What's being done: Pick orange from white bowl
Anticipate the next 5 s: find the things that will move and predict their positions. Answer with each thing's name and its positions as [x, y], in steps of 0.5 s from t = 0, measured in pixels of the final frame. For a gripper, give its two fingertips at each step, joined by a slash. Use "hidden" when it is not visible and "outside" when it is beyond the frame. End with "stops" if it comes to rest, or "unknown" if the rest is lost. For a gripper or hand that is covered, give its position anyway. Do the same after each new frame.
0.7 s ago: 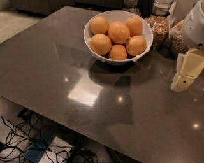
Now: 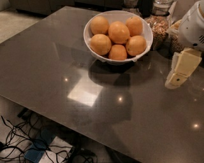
robot gripper: [169, 86]/[168, 32] [149, 70]/[156, 22] [142, 60]/[152, 16] [139, 56]/[153, 14] [138, 52]/[155, 19] [136, 50]/[155, 24] [134, 50]/[150, 27] [131, 50]/[146, 29] [130, 52]/[143, 32] [130, 54]/[142, 34] [130, 55]/[141, 35]

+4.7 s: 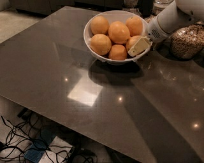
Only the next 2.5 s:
orange: [136, 46] [136, 45] [136, 45] [136, 45] [138, 39] [140, 34]
robot gripper: [130, 54]/[142, 35] [130, 55]/[140, 36] [129, 55]/[139, 36] [129, 55]/[138, 36] [131, 51]/[140, 30] [135, 48]/[142, 25]

